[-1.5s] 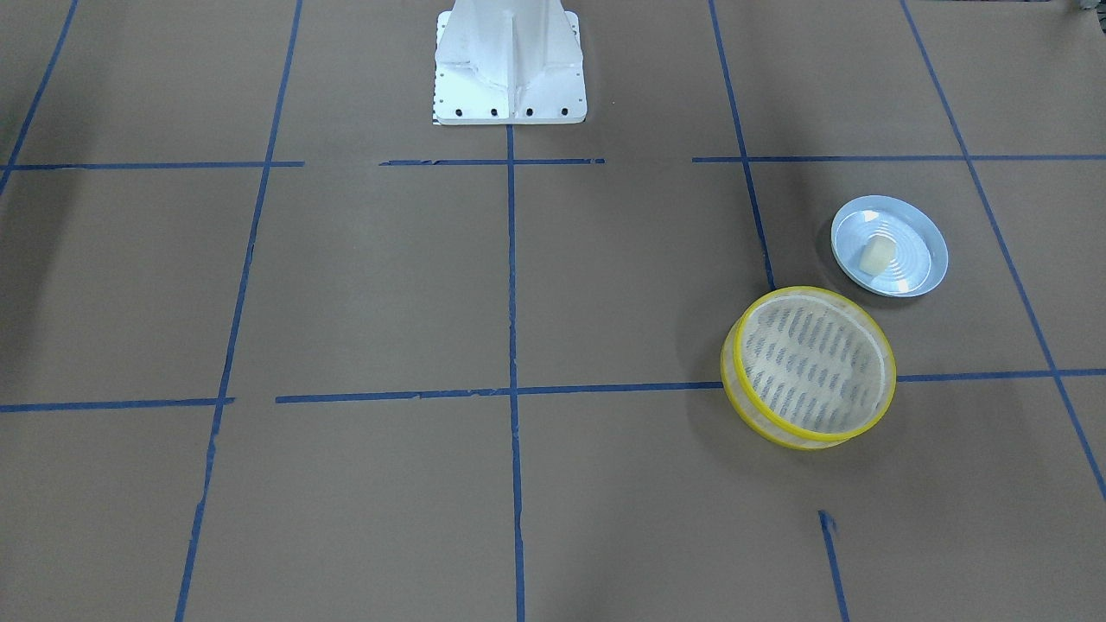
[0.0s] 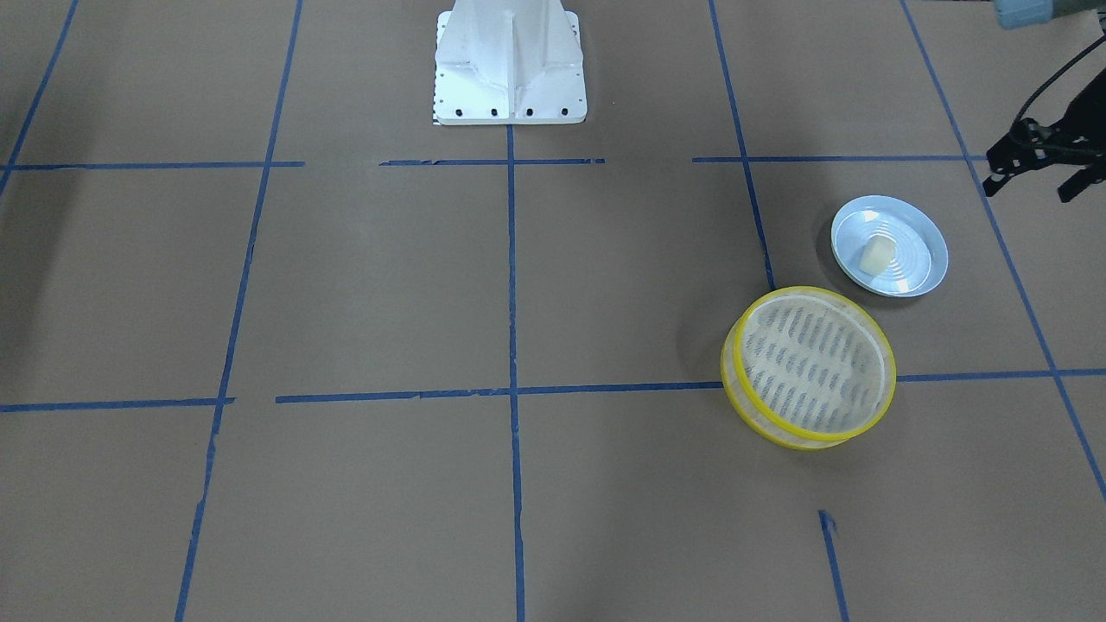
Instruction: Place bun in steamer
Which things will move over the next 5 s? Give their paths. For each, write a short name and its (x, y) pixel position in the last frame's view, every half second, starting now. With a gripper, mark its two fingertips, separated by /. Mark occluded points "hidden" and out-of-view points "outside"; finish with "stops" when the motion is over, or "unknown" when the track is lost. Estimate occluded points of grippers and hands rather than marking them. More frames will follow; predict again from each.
white bun: (878, 256) (878, 256) (878, 256) (878, 256) (877, 257) (875, 258) (876, 258) (880, 256) (930, 240) (919, 259) (864, 302)
robot's left gripper: (1067, 198)/(994, 193) (952, 225)/(889, 224) (923, 254)/(865, 252) (910, 255)/(854, 253) (908, 256)/(852, 254) (900, 258)/(855, 256) (884, 259)/(864, 258) (883, 257)/(870, 256) (926, 234)/(912, 233) (976, 238)/(959, 237) (882, 293)/(865, 291)

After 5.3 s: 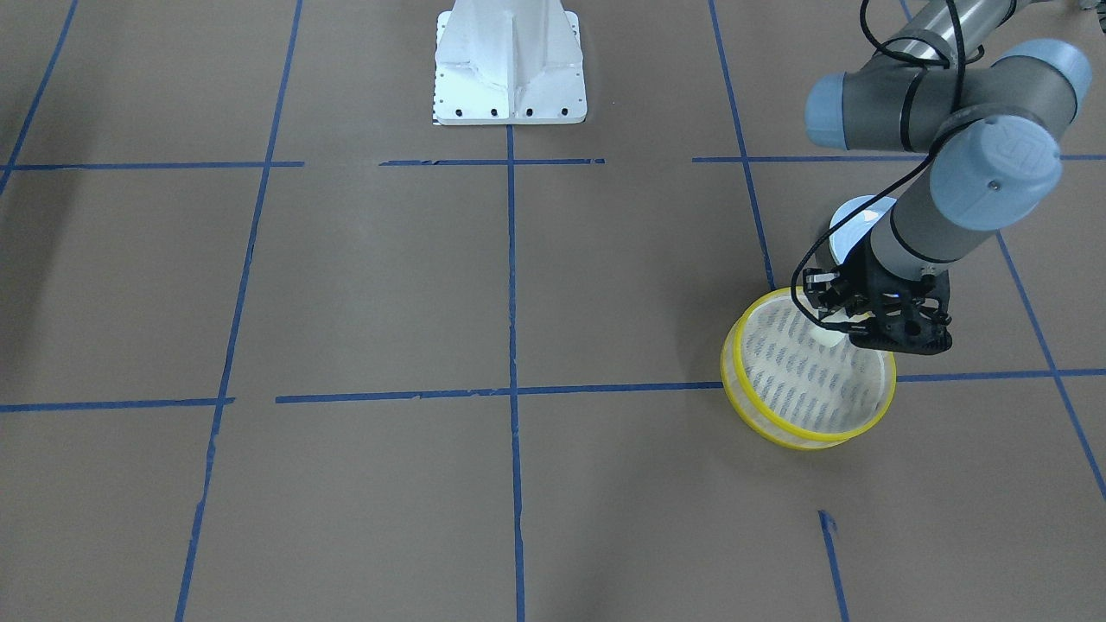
white bun: (831, 328) (820, 347) (812, 357) stops
robot's left gripper: (837, 320)/(822, 319) (830, 348)/(815, 346) (819, 359)/(803, 357) (845, 357)/(781, 348) (913, 324)/(839, 312) outside/(1034, 280) outside outside stops

